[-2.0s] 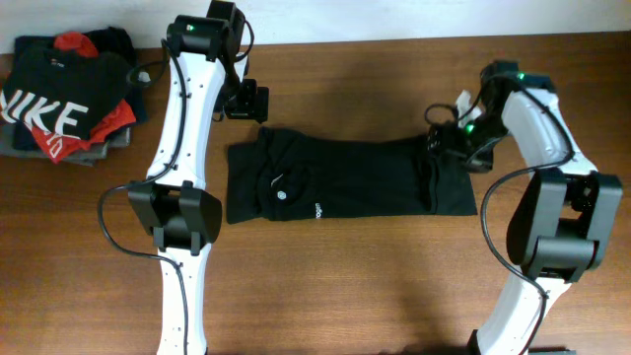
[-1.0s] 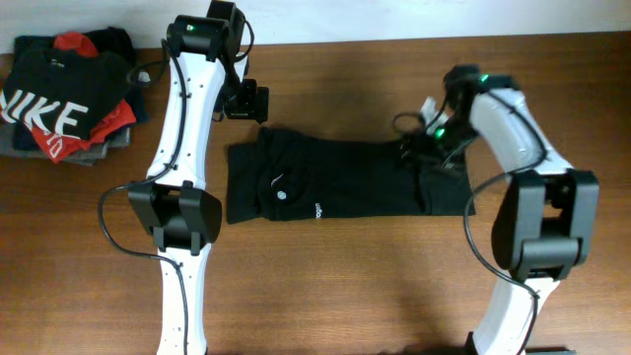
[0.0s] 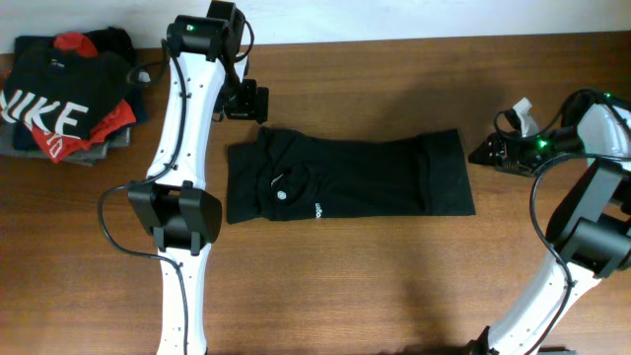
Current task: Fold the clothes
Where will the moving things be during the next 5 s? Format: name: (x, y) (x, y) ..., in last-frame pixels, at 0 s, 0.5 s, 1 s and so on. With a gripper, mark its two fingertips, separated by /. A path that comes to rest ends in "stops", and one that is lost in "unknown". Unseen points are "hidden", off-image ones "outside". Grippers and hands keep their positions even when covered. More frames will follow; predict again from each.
black shirt: (349, 177) (349, 177) (347, 178) (343, 179) (339, 179) (366, 178) (381, 179) (380, 179) (381, 179) (373, 179) (364, 179)
robot's right gripper: (469, 160)/(493, 168) (462, 161)/(482, 171) (429, 165)/(444, 172) (427, 174)/(433, 179) (433, 179)/(434, 179) (483, 172)/(484, 173) (476, 173)/(477, 173) (482, 169)/(483, 169) (482, 162)/(484, 162) (465, 161)/(466, 161) (436, 172)/(443, 170)

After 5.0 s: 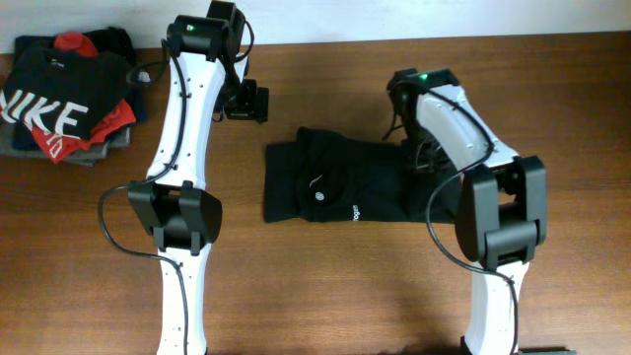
robot's left gripper: (213, 121)/(260, 121) (213, 121)/(260, 121) (225, 125)/(271, 124) (329, 164)/(329, 164) (388, 189)/(388, 189) (410, 192)/(410, 192) (417, 196)/(417, 196) (414, 192)/(414, 192) (423, 194)/(423, 194) (438, 185)/(438, 185) (447, 184)/(447, 184)
robot's right gripper: (436, 172)/(443, 170) (418, 180)/(431, 177) (405, 166)/(436, 163) (470, 144)/(479, 147) (489, 147)/(497, 150) (489, 147)/(497, 150) (487, 147)/(496, 150) (472, 157)/(478, 160) (449, 168)/(454, 170) (440, 162)/(445, 165) (437, 158)/(442, 161)

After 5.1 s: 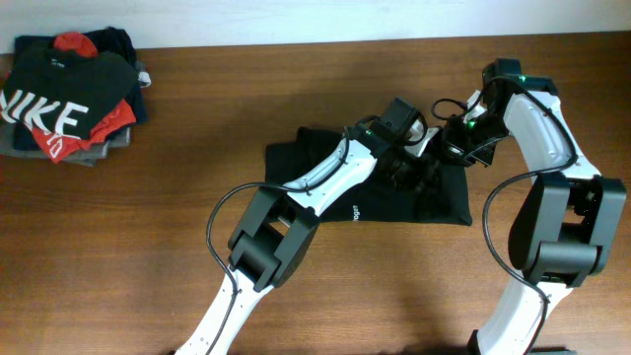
robot's left gripper: (444, 188)/(444, 188) (411, 181)/(411, 181) (442, 202)/(442, 202) (462, 195)/(462, 195) (441, 187)/(441, 187) (407, 173)/(407, 173) (401, 173)/(401, 173) (378, 166)/(378, 166) (324, 148)/(324, 148) (318, 148)/(318, 148) (314, 149)/(314, 149)
robot's right gripper: (437, 158)/(442, 160) (459, 148)/(465, 152) (466, 151)/(472, 155) (466, 152)/(472, 156) (468, 153)/(497, 166) (452, 169)/(484, 175) (458, 171)/(459, 171) (431, 173)/(431, 173) (394, 177)/(421, 178) (422, 139)/(431, 141) (400, 154)/(400, 154)

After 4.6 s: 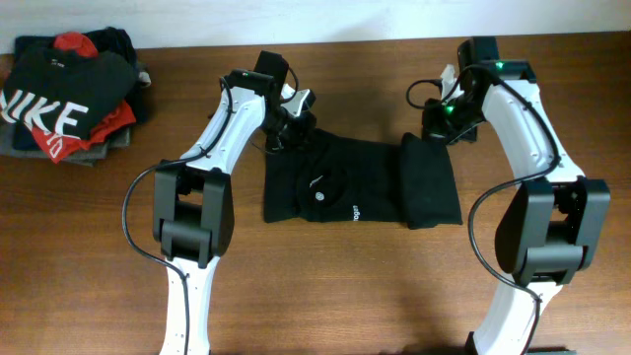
black shirt: (362, 180) (362, 180) (362, 180) (362, 180) (362, 180) (362, 180) (362, 180) (362, 180) (370, 180) (383, 179) (384, 177)
robot's left gripper: (317, 148)/(317, 148) (313, 150)/(313, 150) (311, 151)/(311, 151) (310, 153)/(310, 153) (309, 153)/(309, 153) (282, 145)/(282, 145) (234, 161)/(275, 158) (261, 183)/(289, 177) (285, 181)/(308, 173) (311, 177)/(339, 170) (332, 173)/(347, 171)
robot's right gripper: (422, 137)/(422, 137) (397, 154)/(397, 154) (416, 139)/(417, 139) (407, 191)/(407, 191) (394, 216)/(394, 216) (403, 149)/(430, 161) (406, 147)/(439, 158) stops

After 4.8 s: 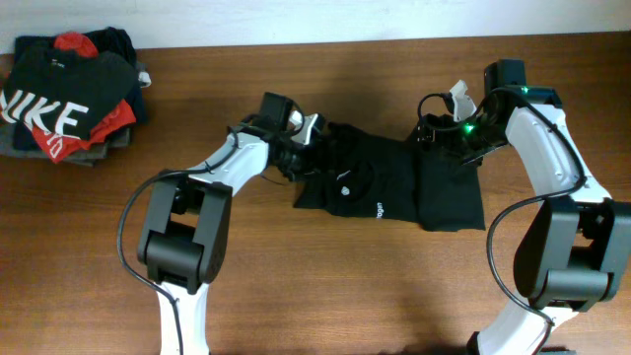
black shirt: (391, 178) (373, 175) (355, 172) (344, 171) (348, 170) (352, 169) (359, 171) (350, 173) (310, 176) (274, 171) (274, 169)
robot's left gripper: (323, 171)/(353, 165) (339, 175)/(339, 175) (297, 168)/(298, 167) (268, 166)/(297, 153) (282, 160)/(314, 155) (289, 160)/(313, 158) (314, 164)/(315, 164) (291, 166)/(293, 166) (249, 167)/(252, 166) (216, 160)/(219, 160) (221, 156)/(224, 156)
robot's right gripper: (406, 145)/(440, 155) (407, 145)/(442, 156) (407, 145)/(442, 156) (407, 141)/(441, 151) (380, 143)/(413, 150) (372, 150)/(403, 159) (371, 153)/(401, 162) (369, 153)/(399, 163) (368, 153)/(402, 165) (374, 150)/(409, 162) (393, 148)/(430, 163)

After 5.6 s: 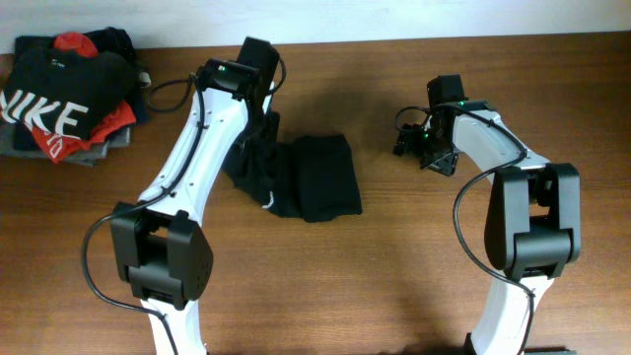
black shirt: (294, 173) (308, 172) (314, 175) (317, 175) (317, 174) (318, 172) (323, 172) stops
robot's left gripper: (250, 142)/(253, 143) (271, 133)/(275, 134) (291, 143)/(295, 144) (310, 151)/(313, 152) (316, 146)/(334, 150) (325, 122)/(346, 127) (210, 95)/(253, 92) (248, 134)/(248, 134) (279, 164)/(279, 164) (279, 163)/(279, 163) (284, 163)/(284, 163)
robot's right gripper: (398, 152)/(431, 166) (394, 163)/(403, 166) (380, 164)/(388, 168) (379, 165)/(388, 168) (379, 165)/(388, 168) (369, 159)/(394, 170) (398, 155)/(423, 170) (376, 145)/(376, 145) (336, 174)/(336, 174) (338, 183)/(338, 183) (343, 149)/(343, 149)

